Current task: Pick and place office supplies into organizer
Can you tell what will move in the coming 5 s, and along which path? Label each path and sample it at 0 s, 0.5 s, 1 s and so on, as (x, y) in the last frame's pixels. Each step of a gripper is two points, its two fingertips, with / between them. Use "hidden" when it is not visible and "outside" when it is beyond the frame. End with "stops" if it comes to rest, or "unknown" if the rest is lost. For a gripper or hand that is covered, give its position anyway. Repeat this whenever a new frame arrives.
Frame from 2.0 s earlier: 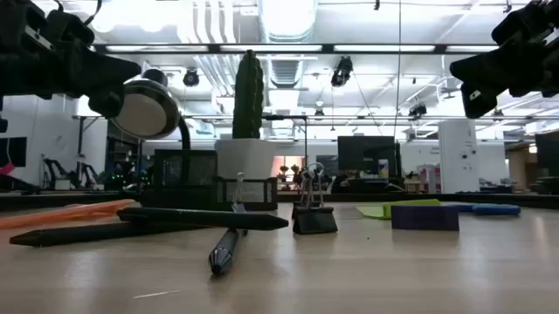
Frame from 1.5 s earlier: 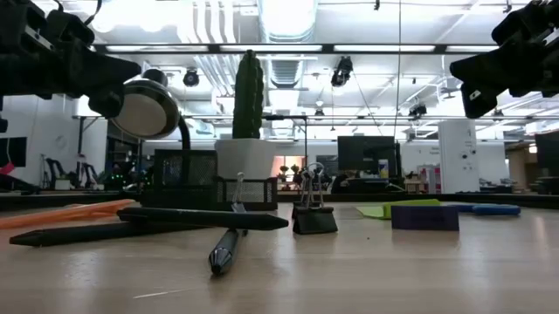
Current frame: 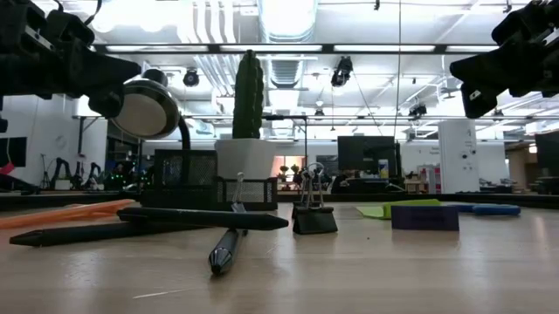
robot's left gripper: (137, 82)/(137, 82) (137, 82)/(137, 82) (137, 82)/(137, 82) (137, 82)/(137, 82) (137, 82)/(137, 82) (137, 82)/(137, 82) (137, 82)/(137, 82) (138, 74)/(138, 74) (139, 71)/(139, 71) (153, 75)/(153, 75) (162, 84)/(159, 80)
robot's right gripper: (449, 70)/(449, 70) (449, 70)/(449, 70) (449, 70)/(449, 70) (449, 70)/(449, 70) (449, 70)/(449, 70) (449, 70)/(449, 70) (449, 69)/(449, 69) (448, 67)/(448, 67) (447, 49)/(447, 49) (433, 66)/(428, 68) (426, 66)/(417, 71)

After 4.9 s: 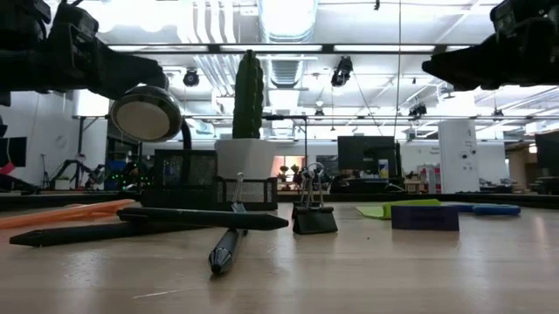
robot's left gripper: (162, 83)/(159, 81) (158, 64)/(149, 55) (162, 51)/(153, 41) (182, 34)/(173, 23) (178, 30)/(169, 19) (184, 49)/(175, 39) (186, 57)/(178, 48) (187, 61)/(179, 52) (187, 61)/(179, 53) (188, 65)/(180, 57) (189, 66)/(180, 58)
robot's right gripper: (426, 63)/(418, 68) (425, 64)/(417, 69) (426, 60)/(418, 66) (416, 60)/(406, 63) (399, 107)/(383, 103) (413, 168)/(390, 162) (423, 209)/(400, 200) (422, 213)/(400, 204) (424, 214)/(403, 207) (415, 225)/(397, 217) (411, 221)/(403, 218)

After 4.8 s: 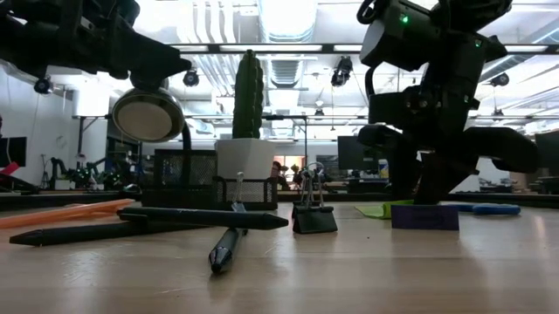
green sticky note pad: (402, 209) (389, 200) (364, 177) (300, 123) (265, 110) (251, 131) (245, 157) (249, 163) (249, 164) (246, 170) (244, 198)
robot's right gripper: (414, 222)/(400, 217) (407, 220)/(407, 220) (364, 183)/(364, 183) (286, 120)/(286, 120) (261, 99)/(261, 99) (246, 135)/(246, 135) (241, 165)/(241, 165) (248, 166)/(248, 166) (245, 164)/(245, 164) stops

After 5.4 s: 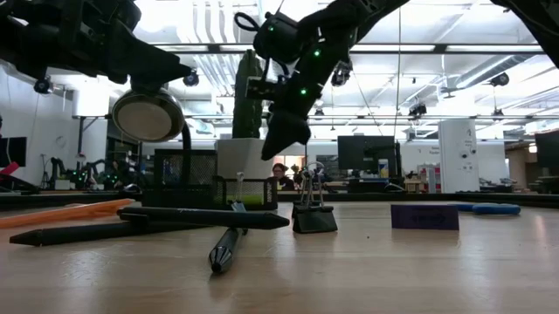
robot's right gripper: (264, 161)/(264, 157) (289, 124)/(289, 123) (324, 117)/(321, 117) (403, 142)/(399, 141) (475, 171)/(456, 168) (479, 180)/(461, 177) (489, 195)/(470, 192) (481, 201)/(462, 196) (488, 206)/(467, 202) (499, 219)/(477, 215) (491, 218)/(480, 216)

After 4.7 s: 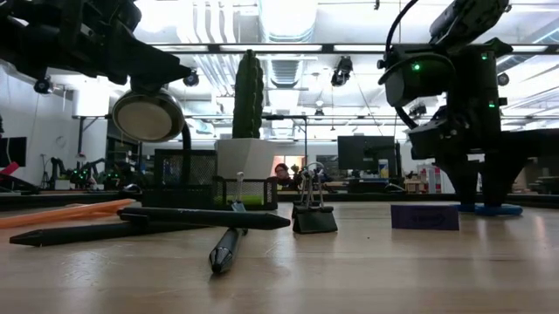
blue screwdriver: (484, 209) (493, 209) (469, 200) (413, 168) (353, 133) (303, 99) (278, 78) (277, 60) stops
robot's left gripper: (188, 73)/(180, 65) (188, 73)/(180, 65) (188, 73)/(180, 65) (188, 73)/(180, 65) (188, 73)/(180, 65) (188, 73)/(180, 65) (188, 73)/(180, 65) (188, 72)/(180, 65) (190, 75)/(183, 68) (183, 81)/(181, 77) (165, 82)/(165, 79)
robot's right gripper: (492, 216)/(473, 212) (489, 218)/(482, 216) (458, 206)/(453, 204) (396, 166)/(393, 165) (329, 122)/(328, 121) (279, 75)/(280, 75) (262, 46)/(263, 47) (279, 27)/(280, 28) (287, 28)/(288, 29) stops

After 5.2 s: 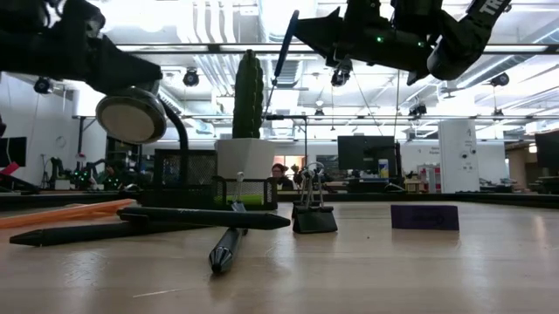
blue screwdriver: (281, 58) (281, 60) (273, 54) (236, 63) (223, 66) (218, 63) (201, 74) (193, 88) (192, 85) (183, 91) (181, 104)
robot's left gripper: (159, 78)/(158, 74) (150, 62)/(143, 54) (138, 41)/(125, 32) (134, 45)/(121, 37) stops
robot's right gripper: (287, 27)/(287, 29) (287, 29)/(287, 31) (277, 24)/(277, 26) (239, 30)/(239, 32) (226, 33)/(227, 36) (225, 25)/(225, 29) (200, 52)/(201, 55) (195, 57)/(196, 61) (195, 51)/(195, 54) (187, 56)/(188, 59) (184, 72)/(184, 75)

